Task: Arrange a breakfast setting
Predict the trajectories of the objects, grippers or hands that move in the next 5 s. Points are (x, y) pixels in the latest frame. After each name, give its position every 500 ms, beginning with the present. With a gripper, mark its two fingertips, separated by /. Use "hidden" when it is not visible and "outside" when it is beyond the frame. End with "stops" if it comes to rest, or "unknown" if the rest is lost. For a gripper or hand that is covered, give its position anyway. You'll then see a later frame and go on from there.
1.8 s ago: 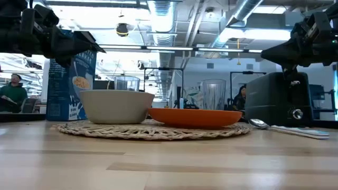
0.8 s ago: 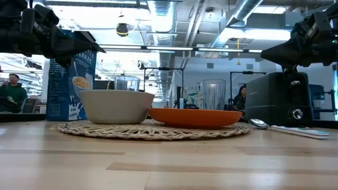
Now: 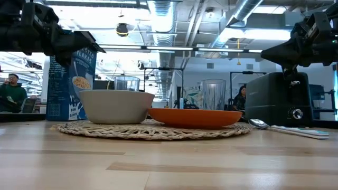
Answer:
blue cereal box: (72, 75) (72, 75) (72, 75) (72, 75) (72, 75) (72, 75) (73, 75) (76, 76) (77, 74) (84, 57) (97, 31)
robot's left gripper: (91, 43)/(91, 43) (83, 5)/(83, 5) outside outside (89, 9)/(96, 6) (75, 34)/(84, 35) (71, 48)/(78, 50) (75, 60)/(76, 60) (73, 54)/(73, 54) (75, 46)/(75, 46) (86, 17)/(86, 17)
robot's right gripper: (261, 56)/(261, 58) (261, 56)/(261, 58) (261, 56)/(261, 58) (260, 54)/(259, 56) (260, 54)/(259, 56) (260, 56)/(260, 58) (260, 57)/(260, 59) (260, 57)/(260, 59) (260, 57)/(260, 59) (260, 56)/(260, 57) (260, 45)/(259, 47)

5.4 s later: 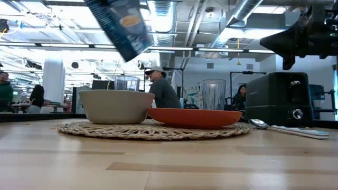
blue cereal box: (115, 16) (144, 9) (168, 5) (189, 2) (205, 1) (217, 0) (220, 0) (224, 0) (223, 0) (217, 0) (221, 0)
robot's left gripper: (108, 4)/(108, 4) outside outside outside outside outside outside outside outside outside outside
robot's right gripper: (261, 39)/(260, 43) (262, 30)/(256, 50) (261, 31)/(256, 51) (261, 21)/(255, 40) (266, 8)/(255, 29) outside/(254, 20) outside/(257, 13) outside/(264, 1) outside/(260, 1) outside/(254, 10) outside/(251, 10)

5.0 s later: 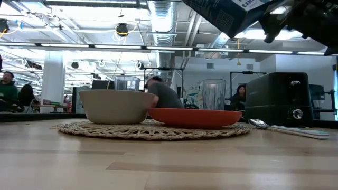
blue cereal box: (221, 0) (217, 0) (210, 2) (199, 14) (192, 21) (190, 27) (191, 33) (191, 38) (183, 36) (175, 35) (171, 34)
robot's left gripper: outside outside outside outside outside (98, 9)/(98, 0) (92, 24)/(93, 16) (93, 28)/(94, 20) (92, 29)/(93, 22) (88, 35)/(89, 29) (85, 37)/(85, 31)
robot's right gripper: outside/(251, 10) outside/(246, 5) outside/(243, 10) (247, 5)/(237, 21) (242, 7)/(233, 23) (237, 21)/(230, 34) (237, 22)/(229, 37) (236, 16)/(229, 32) (222, 15)/(216, 31) (215, 11)/(211, 28) (209, 7)/(205, 24)

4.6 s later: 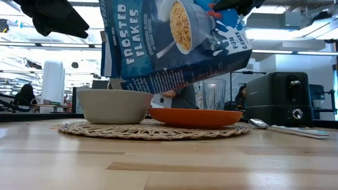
blue cereal box: (173, 34) (171, 33) (169, 32) (170, 31) (171, 30) (169, 30) (164, 33) (170, 31) (175, 29) (170, 29) (164, 29)
robot's left gripper: (88, 36)/(88, 30) (84, 37)/(84, 31) (84, 36)/(84, 30) (84, 37)/(84, 30) (82, 38)/(82, 31) (81, 39)/(81, 31) (81, 38)/(81, 31) (81, 38)/(81, 31) (83, 37)/(83, 30) (83, 37)/(83, 30) (81, 39)/(80, 31)
robot's right gripper: (213, 9)/(209, 26) (209, 7)/(205, 23) (208, 6)/(205, 23) (209, 6)/(205, 22) outside/(207, 14) outside/(207, 16) (205, 1)/(201, 17) (207, 2)/(203, 18) outside/(212, 16) outside/(205, 12) (204, 0)/(200, 18)

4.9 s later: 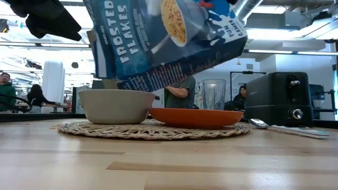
robot's right gripper: outside/(200, 17) outside/(202, 13) outside/(202, 12) outside/(200, 13) outside/(198, 11) outside/(197, 9) outside/(198, 11) outside/(196, 8) outside/(200, 11) stops

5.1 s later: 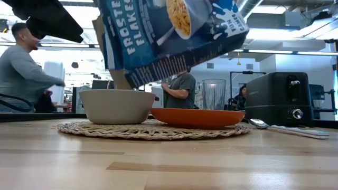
blue cereal box: (167, 24) (172, 30) (173, 34) (175, 38) (178, 28) (181, 16) (187, 5) (200, 1) (202, 0) (189, 0) (177, 0)
robot's left gripper: (83, 41)/(83, 34) (85, 37)/(85, 29) (88, 34)/(89, 27) (87, 34)/(88, 25) (91, 43)/(93, 30) (93, 44)/(99, 28) (99, 36)/(109, 20) (129, 14)/outside outside outside outside
robot's right gripper: outside/(204, 7) outside/(208, 14) (222, 4)/(215, 21) (220, 17)/(213, 32) (230, 7)/(223, 22) outside/(225, 11) outside/(226, 11) outside outside outside outside/(201, 2)

